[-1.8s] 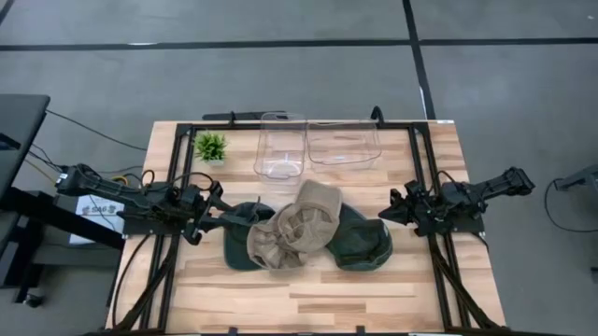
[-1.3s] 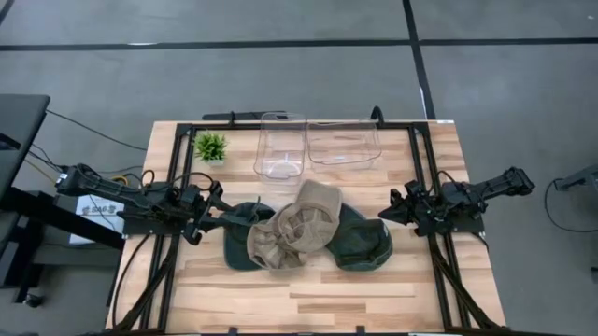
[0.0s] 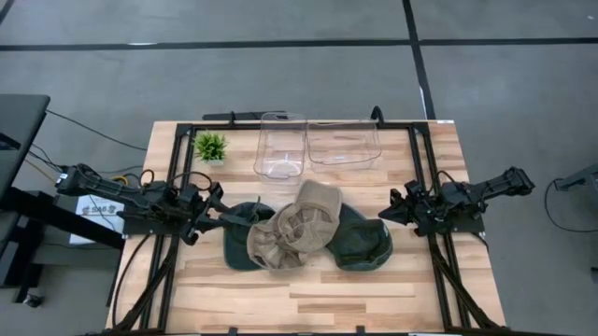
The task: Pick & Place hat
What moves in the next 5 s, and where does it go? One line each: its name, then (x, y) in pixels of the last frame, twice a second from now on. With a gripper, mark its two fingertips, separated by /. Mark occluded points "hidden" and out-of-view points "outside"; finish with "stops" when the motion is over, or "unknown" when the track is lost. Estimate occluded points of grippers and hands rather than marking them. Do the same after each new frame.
robot's left gripper: (233, 217)/(227, 228) (237, 235)/(230, 245) (257, 225)/(252, 235) (256, 227)/(251, 237) (263, 227)/(259, 238) (271, 214)/(267, 225) (280, 232)/(278, 242) (282, 228)/(281, 239) (285, 223)/(286, 233) (288, 222)/(289, 232) (290, 219)/(290, 229)
robot's right gripper: (378, 216)/(378, 216) (378, 216)/(378, 216) (376, 208)/(376, 208) (395, 174)/(395, 174) (395, 161)/(395, 161) (381, 172)/(381, 172) (356, 200)/(356, 200) (340, 231)/(340, 231) (339, 225)/(339, 225) (342, 222)/(342, 222) (345, 205)/(345, 205)

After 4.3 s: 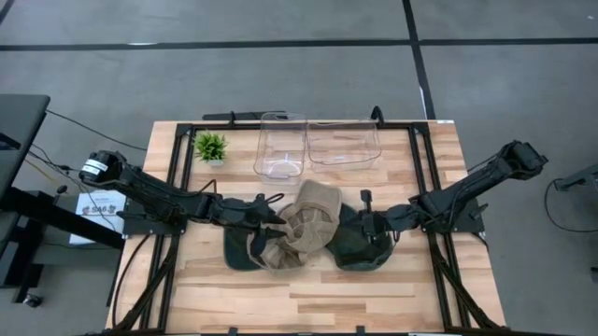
robot's right gripper: (340, 226)/(340, 226) (344, 211)/(344, 211) (354, 202)/(354, 202) (370, 197)/(370, 197) (378, 197)/(378, 197) (373, 209)/(373, 209) (359, 213)/(359, 213) (356, 215)/(357, 209) stops

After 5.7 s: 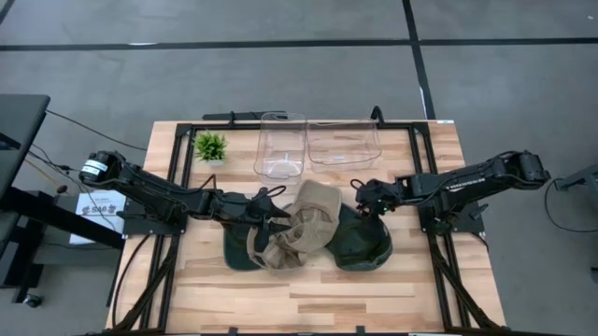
dark green cap: (358, 238) (358, 238) (358, 238) (358, 238) (358, 238) (357, 238) (355, 236) (353, 231) (350, 226) stops
robot's right gripper: (356, 217)/(357, 209) (341, 204)/(341, 195) (363, 255)/(358, 245) (385, 287)/(382, 276) (388, 285)/(388, 275) (378, 268)/(379, 259) (363, 248)/(365, 238) (353, 229)/(355, 220) (341, 217)/(343, 208) (339, 215)/(341, 206) (348, 225)/(349, 211)

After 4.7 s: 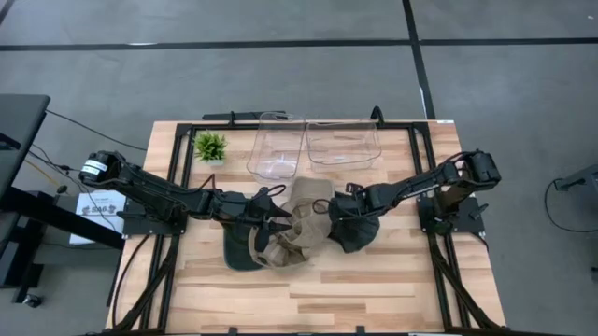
dark green cap: (351, 221) (352, 222) (352, 222) (353, 222) (353, 222) (353, 222) (355, 223) (359, 225) (366, 227) (366, 230) (362, 232)
robot's right gripper: (341, 221)/(343, 212) (351, 225)/(352, 211) (356, 222)/(356, 212) (377, 235)/(377, 234) (380, 247)/(380, 239) (378, 242)/(376, 231) (374, 238)/(373, 231) (380, 237)/(380, 237) (383, 243)/(383, 243) (385, 237)/(385, 237) (374, 222)/(374, 222)

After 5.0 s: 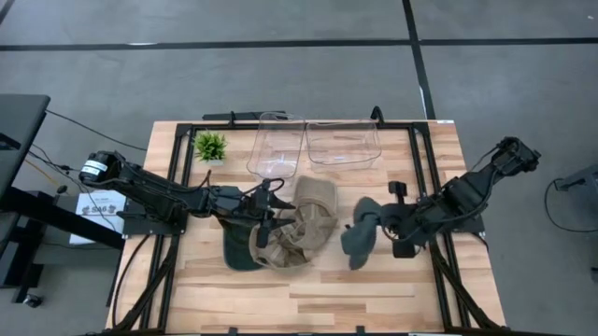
dark green cap: (362, 232) (336, 204) (317, 184) (319, 173) (309, 174) (304, 179) (303, 180) (311, 164) (306, 166) (300, 168) (294, 170)
robot's left gripper: (295, 208)/(295, 220) (295, 207)/(295, 219) (295, 201)/(295, 213) (295, 201)/(296, 213) (295, 200)/(296, 212) (295, 197)/(296, 209) (294, 198)/(296, 210) (295, 198)/(296, 210) (294, 196)/(296, 208) (294, 191)/(296, 202) (294, 188)/(296, 196)
robot's right gripper: (374, 222)/(374, 222) (353, 189)/(353, 189) (335, 167)/(335, 167) (333, 157)/(333, 157) (325, 157)/(325, 157) (308, 166)/(308, 166) (323, 153)/(323, 153) (321, 151)/(321, 151) (309, 157)/(309, 157) (308, 159)/(308, 159) (306, 163)/(306, 163)

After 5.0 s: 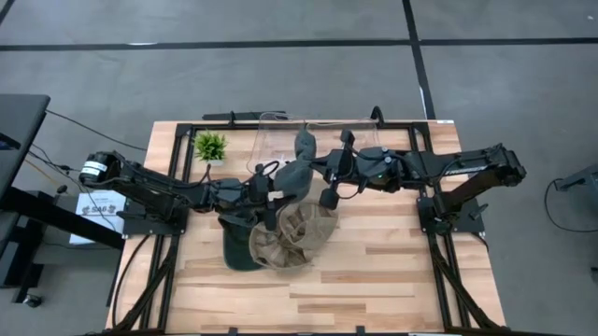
dark green cap: (294, 170) (304, 182) (309, 203) (313, 212) (314, 216) stops
robot's left gripper: (294, 188)/(296, 196) (296, 202)/(296, 202) (292, 224)/(292, 224) (292, 223)/(292, 224) (292, 225)/(292, 226) stops
robot's right gripper: (306, 163)/(306, 163) (318, 173)/(318, 173) (323, 198)/(323, 198) (335, 226)/(335, 226) (336, 227)/(336, 227) (336, 228)/(335, 226) (324, 200)/(323, 188) (310, 153)/(313, 148) (310, 182)/(310, 181) (314, 181)/(314, 181) (308, 179)/(308, 179)

